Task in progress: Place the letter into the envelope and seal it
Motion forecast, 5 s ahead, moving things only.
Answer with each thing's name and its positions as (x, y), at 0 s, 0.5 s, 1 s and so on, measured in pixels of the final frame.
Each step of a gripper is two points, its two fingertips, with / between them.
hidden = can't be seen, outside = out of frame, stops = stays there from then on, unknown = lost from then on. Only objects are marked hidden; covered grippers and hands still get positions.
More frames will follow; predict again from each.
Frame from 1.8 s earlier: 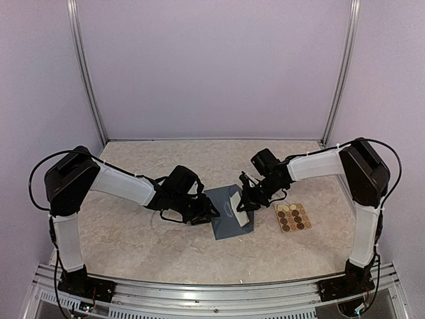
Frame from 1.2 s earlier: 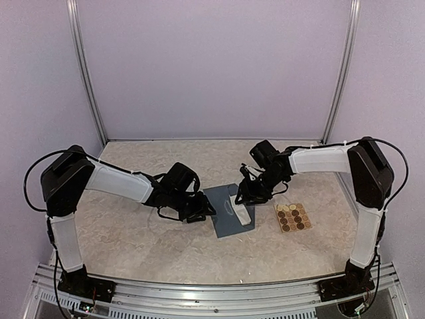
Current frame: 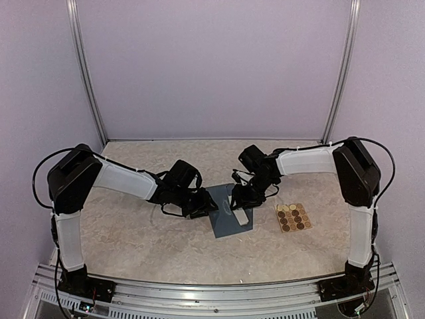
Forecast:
robot's left gripper: (208, 214)/(217, 209) (209, 214)/(217, 209) (208, 213)/(218, 208) (207, 218)/(217, 213) (211, 219)/(220, 215) (205, 213)/(215, 209) (215, 211)/(224, 208) (217, 212)/(225, 209) (217, 212)/(225, 209) (217, 212)/(224, 209) (210, 212)/(220, 209)
robot's right gripper: (231, 209)/(242, 209) (223, 210)/(233, 210) (225, 210)/(237, 210) (231, 217)/(243, 217) (227, 217)/(239, 217) (239, 193)/(251, 195) (251, 192)/(264, 195) (245, 199)/(257, 203) (229, 204)/(240, 207) (223, 207)/(233, 210) (227, 191)/(239, 194)

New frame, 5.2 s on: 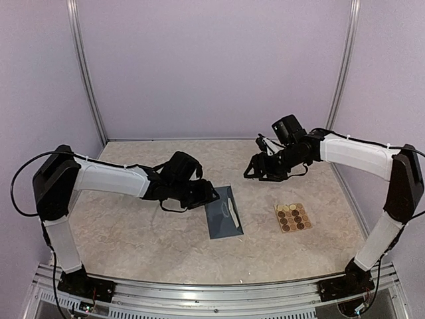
sheet of round stickers: (293, 218) (293, 218) (293, 218) (293, 218) (289, 215) (260, 190) (244, 166) (237, 160) (240, 163) (263, 215) (264, 219)
round brown sticker: (282, 215) (282, 215) (282, 215) (282, 215) (278, 212) hidden hidden hidden hidden (252, 218) (252, 218)
robot's left gripper: (206, 202)/(218, 198) (202, 192)/(214, 186) (200, 194)/(212, 188) (200, 194)/(212, 188) (198, 193)/(210, 187) (213, 179)/(230, 172) (229, 177)/(250, 168) (233, 168)/(244, 165) (231, 170)/(235, 170) (225, 181)/(226, 181) (232, 192)/(244, 188)
robot's right gripper: (245, 176)/(260, 179) (273, 202)/(288, 202) (270, 207)/(284, 205) (274, 208)/(281, 207) (275, 207)/(275, 207) (261, 175)/(261, 175) (246, 143)/(246, 143) (238, 140)/(238, 140) (237, 139)/(237, 139) (238, 134)/(252, 141) (270, 191)/(286, 196)

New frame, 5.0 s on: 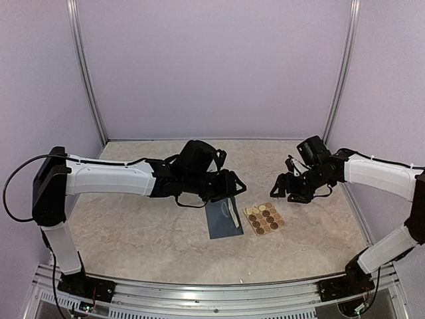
blue-grey envelope: (222, 212) (222, 212) (224, 212) (215, 206) (195, 195) stops
folded white letter: (224, 213) (224, 213) (226, 213) (217, 207) (196, 197) (196, 197) hidden hidden (196, 197) stops
sheet of round stickers: (264, 219) (264, 219) (265, 219) (262, 219) (255, 220) (255, 220) (255, 220) (254, 219) (253, 202) (246, 190) (236, 197)
round brown sticker: (252, 218) (252, 218) (252, 218) (249, 218) (242, 216) (242, 216) (242, 216) (241, 215) (242, 196) (233, 182) (221, 189)
robot's left gripper: (233, 193)/(245, 189) (239, 217)/(252, 212) (240, 224)/(253, 219) (226, 216)/(236, 213) (214, 201)/(228, 197) (232, 217)/(243, 212) (236, 219)/(246, 215) (241, 216)/(243, 215) (239, 207)/(239, 207) (237, 169)/(237, 169) (219, 193)/(219, 193)
robot's right gripper: (272, 194)/(288, 199) (274, 202)/(287, 208) (272, 210)/(284, 214) (267, 213)/(279, 217) (263, 215)/(275, 219) (265, 215)/(274, 218) (263, 214)/(270, 217) (260, 214)/(267, 217) (261, 198)/(273, 203) (266, 179)/(269, 180) (268, 189)/(264, 184)

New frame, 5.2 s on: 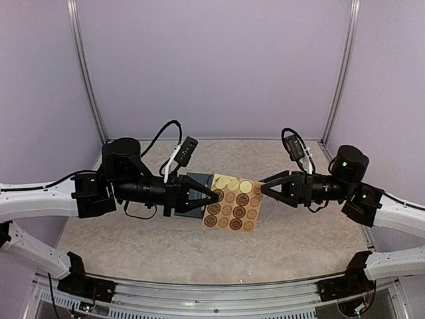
sheet of round stickers: (233, 203) (232, 200) (235, 206) (233, 219) (227, 229) (226, 230) (228, 230) (229, 231) (226, 234) (225, 236) (226, 231)
round brown sticker: (217, 195) (216, 193) (216, 198) (212, 213) (206, 227) (205, 230) (206, 231) (207, 231) (205, 234) (203, 236) (205, 231)
robot's left gripper: (217, 197)/(217, 197) (215, 194)/(215, 194) (217, 193)/(218, 200) (211, 166)/(226, 187) (231, 203)/(234, 213) (235, 213)/(235, 216) (237, 213)/(237, 213) (238, 213)/(238, 213) (236, 219)/(236, 219) (233, 217)/(233, 217) (233, 215)/(233, 215)
robot's right gripper: (262, 189)/(259, 185) (256, 187)/(255, 186) (258, 186)/(258, 186) (248, 206)/(248, 206) (243, 212)/(243, 212) (244, 213)/(244, 213) (245, 213)/(245, 213) (245, 215)/(245, 215) (246, 213)/(244, 211) (249, 217)/(243, 210) (237, 228)/(236, 227)

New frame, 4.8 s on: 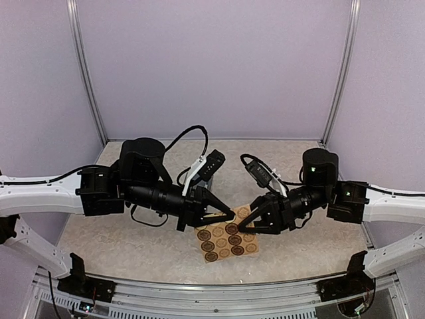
sheet of round stickers: (226, 234) (227, 226) (227, 222) (228, 219) (232, 220) (235, 223) stops
round brown sticker: (204, 235) (205, 225) (207, 220) (209, 218) (213, 220) (216, 220) (217, 220) (217, 219) (220, 219) stops
robot's left gripper: (233, 216)/(233, 216) (227, 205)/(232, 218) (205, 217)/(207, 221) (207, 215)/(207, 215) (211, 216)/(211, 216) (215, 216)/(215, 216) (215, 215)/(215, 216) (217, 214)/(217, 215) (221, 215)/(221, 215) (221, 211)/(221, 211) (221, 211)/(221, 211)
robot's right gripper: (239, 228)/(236, 224) (236, 224)/(236, 224) (239, 213)/(239, 213) (237, 216)/(235, 212) (233, 219)/(228, 212) (228, 218)/(225, 215) (226, 218)/(226, 218) (226, 217)/(226, 217) (226, 217)/(226, 217) (226, 215)/(226, 215) (226, 214)/(226, 213)

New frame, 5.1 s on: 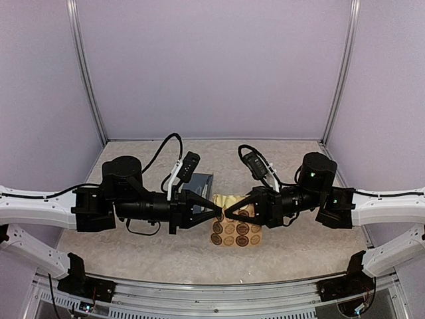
round brown sticker: (220, 216) (220, 215) (219, 215) (219, 214) (218, 209) (218, 206) stops
robot's left gripper: (221, 211)/(221, 211) (223, 210)/(223, 210) (223, 210)/(223, 210) (223, 210)/(223, 210) (212, 197)/(214, 200) (211, 195)/(216, 200) (220, 204)/(227, 211) (221, 205)/(226, 209) (222, 206)/(224, 208) (219, 204)/(222, 206) (215, 201)/(217, 203)
robot's right gripper: (226, 213)/(226, 213) (225, 213)/(225, 213) (225, 212)/(225, 212) (224, 211)/(224, 211) (225, 207)/(225, 207) (226, 204)/(226, 204) stops

